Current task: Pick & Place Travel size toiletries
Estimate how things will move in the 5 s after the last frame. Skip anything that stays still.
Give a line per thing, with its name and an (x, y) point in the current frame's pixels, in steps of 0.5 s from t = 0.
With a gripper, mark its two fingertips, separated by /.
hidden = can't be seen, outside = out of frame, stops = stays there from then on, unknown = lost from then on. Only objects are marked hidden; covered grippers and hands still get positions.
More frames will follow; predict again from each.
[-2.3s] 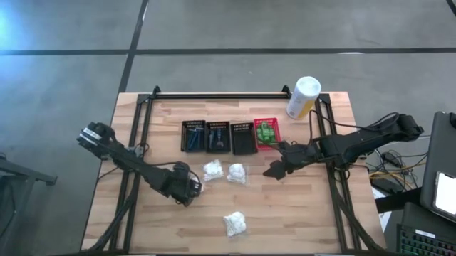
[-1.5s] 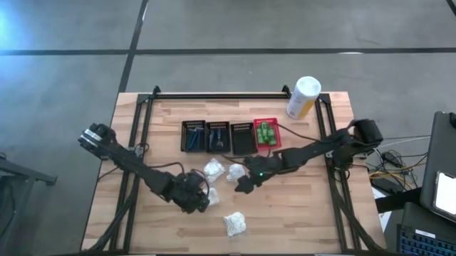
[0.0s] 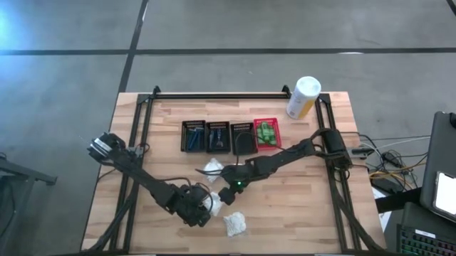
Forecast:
clear bag of white cotton items: (212, 203) (214, 203) (216, 203) (221, 198) (235, 156) (242, 160) (242, 160) (241, 160) (241, 162) (243, 159) (245, 157)
robot's left gripper: (203, 204)/(209, 211) (205, 203)/(211, 210) (207, 204)/(212, 210) (208, 202)/(213, 209) (207, 181)/(213, 188) stops
robot's right gripper: (221, 201)/(227, 194) (224, 202)/(228, 197) (228, 197)/(228, 197) (229, 191)/(229, 191) (242, 151)/(242, 151) (246, 134)/(246, 134) (251, 152)/(253, 145) (246, 153)/(247, 141) (244, 157)/(244, 151) (246, 152)/(246, 152) (243, 134)/(243, 134)

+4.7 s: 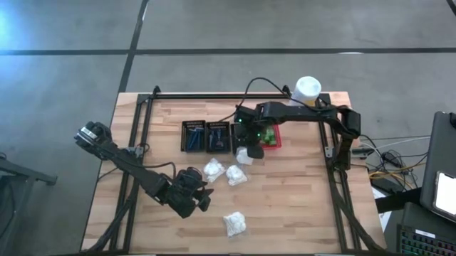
clear bag of white cotton items: (244, 156) (245, 157) (244, 157) (244, 157) (243, 155) (241, 141) (240, 131) (240, 129) (240, 128) stops
robot's right gripper: (246, 148)/(246, 148) (244, 134)/(244, 134) (247, 152)/(245, 142) (247, 157)/(245, 147) (245, 153)/(245, 152) (252, 150)/(252, 150) (244, 128)/(244, 128) (242, 122)/(242, 122) (244, 124)/(244, 122) (243, 121)/(243, 113) (249, 136)/(250, 126)

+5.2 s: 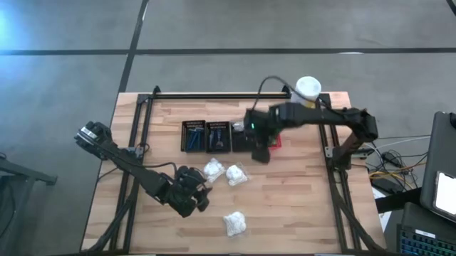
clear bag of white cotton items: (235, 224) (235, 224) (235, 224) (235, 224) (236, 224) (242, 213) (243, 210) (244, 210) (244, 210) (247, 208) (254, 202)
robot's left gripper: (207, 180)/(212, 187) (212, 188)/(213, 198) (226, 204)/(226, 214) (241, 214)/(239, 223) (236, 216)/(233, 225) (241, 199)/(242, 208) (239, 199)/(241, 208) (239, 200)/(241, 209) (240, 203)/(241, 212) (242, 202)/(243, 210) (237, 191)/(239, 200)
robot's right gripper: (254, 152)/(255, 142) (259, 192)/(264, 184) (279, 213)/(286, 206) (290, 224)/(297, 218) (283, 225)/(290, 220) (264, 217)/(270, 214) (255, 214)/(261, 211) (249, 209)/(255, 207) (247, 206)/(250, 205) (248, 206)/(248, 206) (256, 201)/(256, 201)

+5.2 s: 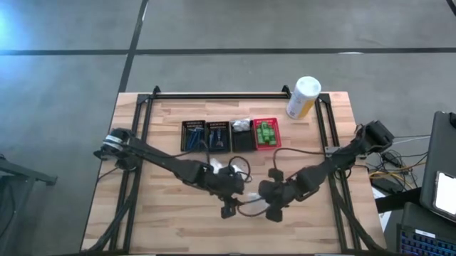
clear bag of white cotton items: (257, 200) (252, 200) (245, 196) hidden hidden (253, 188) (254, 189) (255, 191) (253, 190) (251, 186) (249, 171)
robot's left gripper: (242, 192)/(243, 202) (246, 191)/(246, 201) (246, 192)/(246, 202) (246, 193)/(246, 199) (244, 191)/(245, 191) (245, 190)/(245, 190) (250, 190)/(250, 190) (251, 191)/(251, 191) (251, 191)/(251, 192) (241, 181)/(245, 194) (221, 171)/(225, 185)
robot's right gripper: (261, 198)/(261, 198) (257, 199)/(257, 199) (251, 197)/(251, 197) (249, 197)/(249, 197) (251, 197)/(251, 194) (254, 196)/(253, 182) (258, 195)/(260, 182) (259, 196)/(260, 188) (260, 192)/(260, 191) (258, 187)/(258, 187) (256, 170)/(256, 170)

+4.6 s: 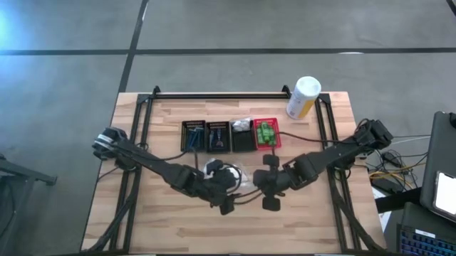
clear bag of white cotton items: (250, 186) (249, 170) (249, 157) (247, 132) (241, 129) (238, 128) (238, 128) (239, 128) hidden hidden (242, 128)
robot's left gripper: (236, 178)/(241, 192) (216, 169)/(220, 182) (205, 156)/(209, 167) (195, 148)/(201, 157) (194, 146)/(201, 153) (193, 145)/(201, 152) (193, 145)/(201, 152) (193, 145)/(201, 151) (193, 145)/(201, 152) (195, 154)/(202, 161) (198, 164)/(203, 172)
robot's right gripper: (257, 185)/(257, 185) (255, 166)/(255, 166) (255, 160)/(255, 160) (254, 130)/(254, 130) (249, 128)/(249, 128) (243, 128)/(243, 128) (242, 126)/(242, 123) (240, 125)/(240, 118) (237, 129)/(238, 121) (242, 150)/(244, 143) (253, 171)/(258, 166)

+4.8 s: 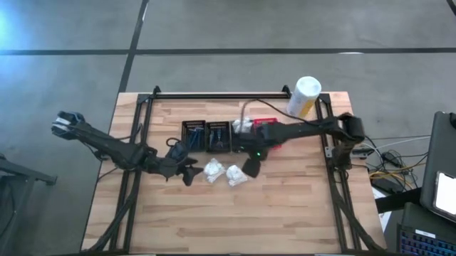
clear bag of white cotton items: (237, 175) (237, 175) (237, 175) (237, 175) (237, 175) (236, 175) (235, 175) (235, 176) (234, 177) (238, 174) (243, 164)
robot's left gripper: (198, 161)/(203, 168) (205, 168)/(210, 177) (225, 172)/(228, 179) (228, 174)/(228, 174) (231, 175)/(231, 176) (230, 177)/(230, 178) (229, 179)/(229, 179) (229, 179)/(229, 179) (229, 180)/(229, 180) (232, 172)/(232, 172) (227, 159)/(227, 160)
robot's right gripper: (251, 166)/(254, 160) (255, 172)/(261, 169) (253, 175)/(258, 171) (251, 173)/(254, 171) (253, 175)/(257, 174) (248, 176)/(253, 175) (241, 175)/(245, 174) (239, 176)/(243, 175) (237, 174)/(239, 174) (242, 173)/(242, 172) (249, 164)/(249, 164)

